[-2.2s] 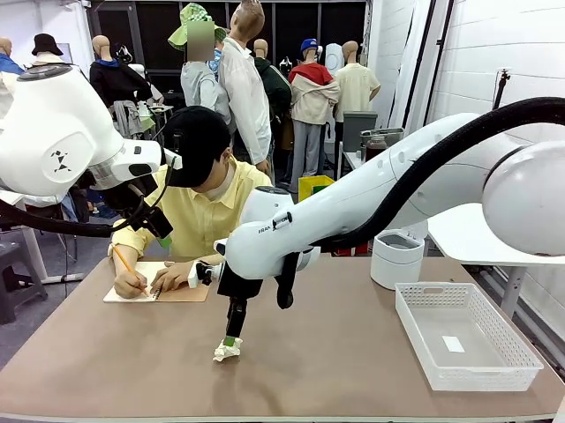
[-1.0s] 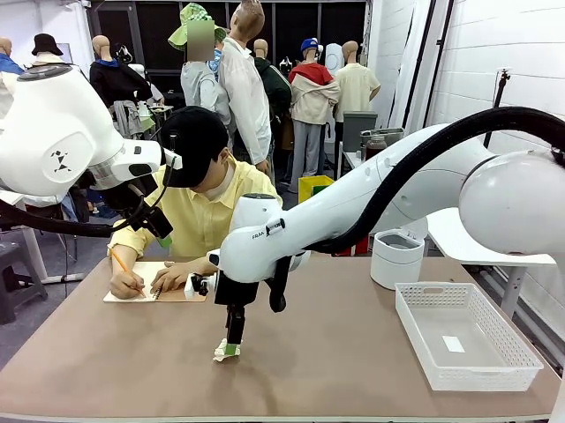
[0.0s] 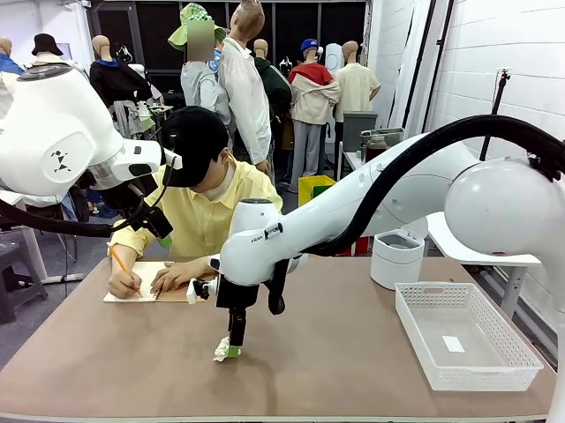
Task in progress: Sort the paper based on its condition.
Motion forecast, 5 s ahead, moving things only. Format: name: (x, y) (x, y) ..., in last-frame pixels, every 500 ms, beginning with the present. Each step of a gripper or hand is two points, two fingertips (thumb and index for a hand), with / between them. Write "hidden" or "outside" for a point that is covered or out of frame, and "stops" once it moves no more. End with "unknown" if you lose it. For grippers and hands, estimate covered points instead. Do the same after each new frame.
crumpled paper ball: (227, 349) (220, 346) (216, 344) (216, 344) (214, 344) (210, 345) (210, 345) (211, 344) (225, 330) (280, 286) (321, 265)
orange pencil: (124, 270) (122, 270) (120, 270) (117, 269) (114, 269) (113, 270) (113, 269) (109, 269) (102, 265) (112, 269) (109, 269)
hand on the left: (139, 283)/(138, 290) (137, 283)/(135, 290) (135, 284)/(133, 291) (132, 283)/(130, 291) (129, 283)/(127, 291) (129, 283)/(127, 291) (129, 283)/(127, 291) (125, 282)/(123, 290) (118, 280)/(116, 286) (129, 284)/(126, 290) (126, 283)/(122, 289)
robot's right gripper: (232, 333)/(231, 355) (231, 340)/(230, 355) (231, 335)/(229, 350) (229, 328)/(227, 343) (226, 329)/(224, 345) (218, 331)/(217, 347) (214, 334)/(213, 350) (211, 340)/(211, 348) (224, 329)/(223, 331) (294, 281)/(293, 282) (322, 265)/(321, 266)

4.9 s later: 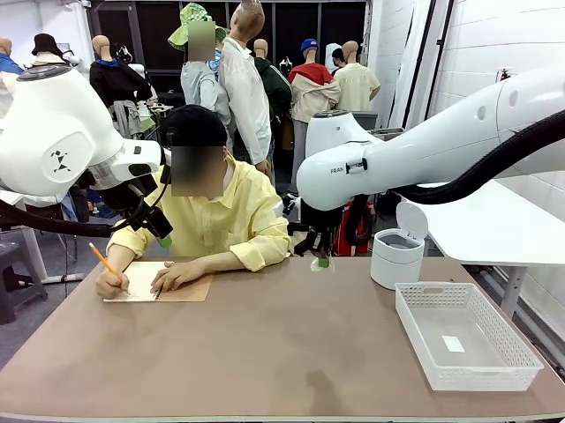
crumpled paper ball: (321, 265) (321, 265) (352, 243) (379, 225) (387, 225) (395, 228) (395, 229) (395, 241) hidden hidden hidden
orange pencil: (109, 269) (109, 270) (107, 269) (106, 269) (103, 269) (104, 269) (103, 269) (102, 269) (97, 268) stops
hand on the left: (126, 283)/(123, 289) (124, 284)/(121, 290) (123, 283)/(119, 289) (122, 283)/(117, 289) (120, 283)/(116, 289) (120, 283)/(116, 289) (119, 283)/(115, 288) (117, 283)/(113, 288) (114, 282)/(110, 288) stops
robot's right gripper: (324, 265)/(323, 266) (324, 265)/(323, 266) (353, 245)/(352, 246) (383, 224)/(382, 226) (389, 222)/(388, 224) (399, 226)/(398, 228) (399, 227)/(397, 228) (401, 225)/(394, 233) (402, 217)/(385, 234) (397, 211)/(377, 229) (397, 212)/(377, 230)

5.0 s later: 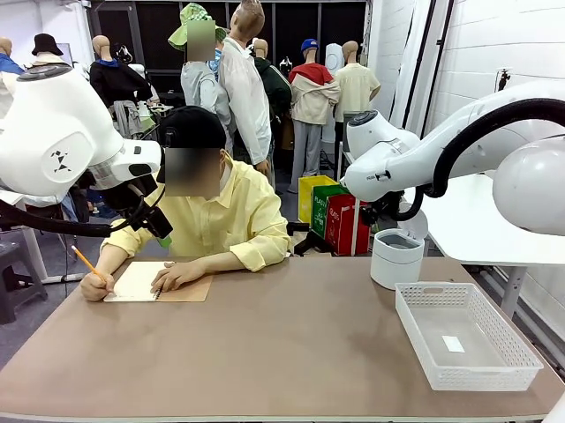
orange pencil: (94, 271) (95, 270) (95, 269) (96, 268) (96, 268) (93, 268) (93, 268) (107, 268) (159, 273) (224, 278) (228, 281)
hand on the left: (112, 283)/(108, 289) (114, 283)/(109, 289) (113, 282)/(108, 288) (112, 282)/(107, 288) (112, 282)/(107, 288) (110, 282)/(105, 288) (109, 282)/(104, 288) (113, 278)/(109, 285) (129, 275)/(124, 285) (148, 276)/(138, 286) (153, 277)/(144, 290)
hand on the right: (165, 263)/(152, 285) (165, 263)/(152, 285) (165, 263)/(152, 285) (165, 263)/(152, 285) (165, 263)/(152, 285) (165, 263)/(152, 285) (165, 263)/(152, 285) (165, 260)/(153, 282) (182, 260)/(174, 279) (222, 272)/(224, 279) (204, 269)/(213, 274)
robot's right gripper: (397, 212)/(377, 230) (397, 212)/(377, 230) (397, 212)/(377, 230) (367, 209)/(347, 226) (354, 230)/(337, 246) (354, 231)/(338, 248) (350, 226)/(332, 241) (355, 236)/(338, 253) (357, 242)/(341, 260) stops

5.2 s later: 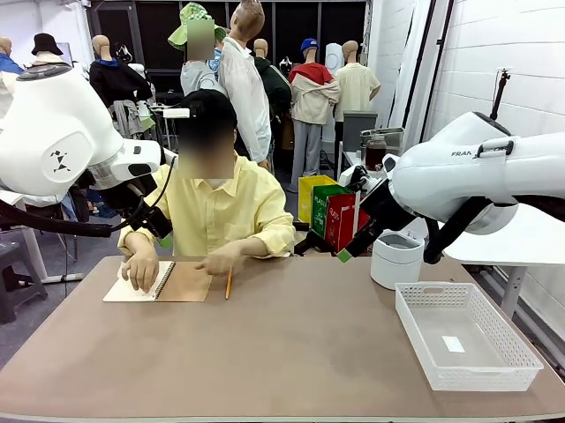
white notebook sheet: (144, 278) (146, 276) (165, 259) (183, 243) (197, 224) (187, 213) (203, 231) (233, 224) (274, 230) (275, 234) (275, 247)
hand on the left: (155, 278)/(147, 292) (159, 284)/(147, 295) (190, 256)/(187, 266) (206, 234)/(210, 241) (199, 207)/(204, 211) (167, 208)/(166, 214) (170, 238)/(169, 245) (109, 278)/(105, 291) (103, 285)/(103, 297) stops
hand on the right: (196, 267)/(208, 272) (173, 281)/(161, 298) (172, 282)/(161, 298) (172, 282)/(161, 298) (182, 267)/(169, 284) (220, 213)/(204, 231) (223, 229)/(212, 240) (249, 236)/(243, 242) (269, 237)/(260, 244) (272, 239)/(261, 246) (274, 250)/(267, 258)

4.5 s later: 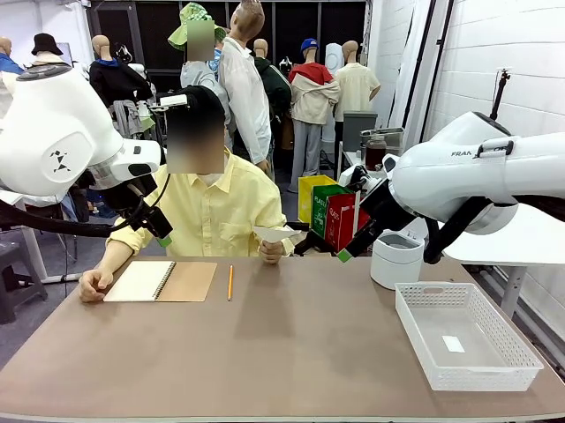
white notebook sheet: (275, 234) (275, 247) (275, 259) (280, 265) (284, 267) (284, 268) (285, 269) (289, 270) stops
hand on the right: (272, 239)/(261, 246) (274, 250)/(267, 258) (276, 260)/(271, 268) (279, 266)/(273, 274) (281, 269)/(275, 277) (281, 269)/(275, 277) (282, 270)/(276, 278) (283, 271)/(278, 279) stops
robot's right gripper: (357, 241)/(341, 259) (357, 241)/(341, 259) (361, 253)/(340, 254) (352, 266)/(332, 251) (353, 266)/(331, 250) (334, 271)/(319, 244) (324, 278)/(310, 249) (314, 281)/(301, 251) (304, 278)/(295, 257) (298, 270)/(296, 265) (302, 269)/(302, 268)

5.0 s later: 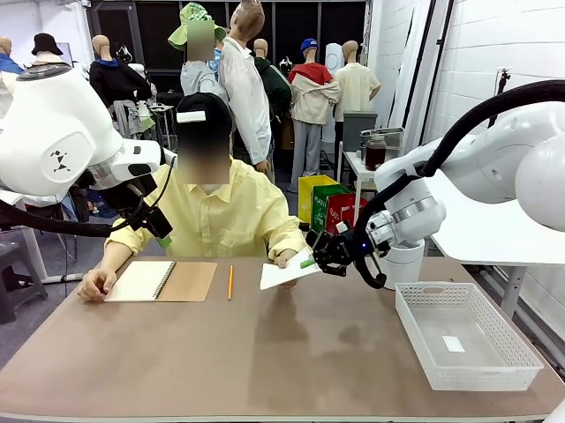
orange pencil: (230, 282) (230, 282) (233, 282) (207, 259) (165, 261) (130, 260) (130, 254) (130, 271) stops
white notebook sheet: (290, 269) (342, 271) (396, 280) (435, 288) (430, 307) (439, 321) (443, 328) (454, 328) (471, 324) (480, 318) (460, 312)
hand on the left: (107, 287)/(103, 299) (107, 287)/(103, 299) (107, 285)/(94, 298) (141, 260)/(132, 266) (164, 256)/(158, 263) (133, 267)/(129, 275) (144, 265)/(140, 271) (147, 282)/(143, 288) stops
hand on the right: (282, 267)/(281, 280) (253, 269)/(258, 281) (229, 282)/(238, 284) (204, 250)/(206, 260) (169, 251)/(170, 259) (165, 266)/(161, 278) (169, 267)/(153, 287) stops
robot's right gripper: (302, 269)/(302, 268) (347, 260)/(347, 260) (402, 270)/(402, 270) (438, 276)/(438, 276) (441, 298)/(440, 298) (441, 315)/(440, 315) (448, 324)/(441, 321) (466, 323)/(440, 315) (479, 313)/(441, 303) (482, 304)/(443, 294) (461, 298)/(424, 280)

